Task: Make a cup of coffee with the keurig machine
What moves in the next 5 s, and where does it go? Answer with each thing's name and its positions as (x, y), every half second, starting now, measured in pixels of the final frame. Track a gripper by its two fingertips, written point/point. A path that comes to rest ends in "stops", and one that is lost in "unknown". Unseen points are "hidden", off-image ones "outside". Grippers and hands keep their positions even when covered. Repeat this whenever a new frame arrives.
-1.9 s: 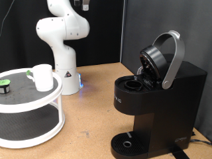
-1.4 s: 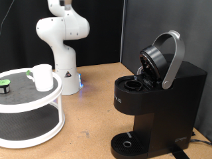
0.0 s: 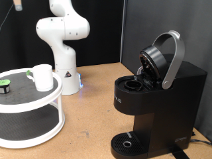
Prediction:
robot gripper: (19, 10)/(18, 6) (14, 12)/(12, 8) (14, 21)/(3, 15) (15, 26)/(1, 22) (9, 44)/(0, 42) (6, 55)/(0, 54) (9, 68)/(0, 69) (11, 78)/(0, 80) (12, 84)/(0, 87) (12, 86)/(0, 89) (10, 85)/(0, 88)

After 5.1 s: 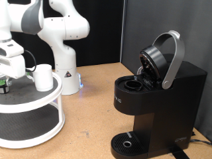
coffee pod with green lid: (3, 86) (2, 81) (1, 71) (7, 68) (21, 64) (37, 60) (53, 55) (66, 52) (74, 47) (83, 46) (98, 46)
robot gripper: (9, 85)/(0, 87) (7, 79)/(0, 81) (4, 69)/(0, 70) (11, 65)/(3, 64) (22, 60)/(16, 60) (36, 55)/(32, 56) (51, 50)/(47, 52) (63, 48)/(59, 49) (73, 44)/(67, 44) (83, 43)/(76, 43) (99, 43)/(92, 43)

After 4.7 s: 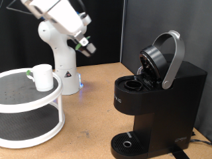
coffee pod with green lid: (86, 47) (106, 45) (115, 46) (120, 49) (123, 58) (128, 69) (130, 75) (131, 81) (133, 84) stops
robot gripper: (86, 44)/(79, 44) (107, 43)/(100, 42) (117, 43)/(109, 42) (122, 47)/(114, 46) (126, 57)/(117, 54) (131, 69)/(121, 64) (134, 78)/(124, 70) (137, 85)/(126, 75) (140, 86)/(125, 76) (142, 83)/(125, 75) (138, 79)/(122, 72)

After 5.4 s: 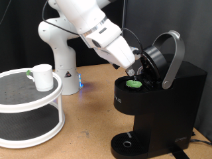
black Keurig lid with silver handle: (161, 60) (161, 60) (161, 60) (161, 60) (161, 60) (161, 60) (161, 60) (161, 60) (161, 60) (160, 60) (155, 61)
robot gripper: (132, 75)/(117, 68) (125, 58)/(113, 54) (116, 40)/(106, 38) (122, 36)/(111, 33) (149, 30)/(136, 27) (174, 25)/(158, 24) (191, 22)/(175, 22) (188, 31)/(182, 30) (186, 35)/(183, 35) (182, 36)/(179, 35) (170, 38)/(167, 37)

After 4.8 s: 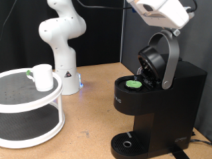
black Keurig lid with silver handle: (158, 60) (149, 64) (145, 70) (143, 73) (143, 76) (142, 78) stops
robot gripper: (178, 35)/(175, 34) (159, 41)/(156, 41) (142, 52)/(139, 51) (133, 57)/(130, 56) (127, 64)/(124, 63) (122, 72)/(120, 70) (121, 73)/(119, 71) (120, 70)/(118, 69) (119, 61)/(117, 60) (114, 62)/(112, 61) (102, 51)/(100, 50)

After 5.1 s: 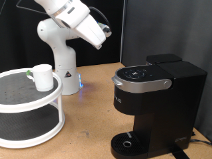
robot gripper: (99, 49)/(97, 48) (96, 54)/(94, 53) (79, 45)/(81, 42) (69, 39)/(71, 36) (66, 37)/(68, 34) (54, 32)/(56, 29) (42, 27)/(45, 24) (26, 28)/(29, 24) (18, 27)/(22, 23) (18, 31)/(21, 27) (20, 41)/(24, 37)

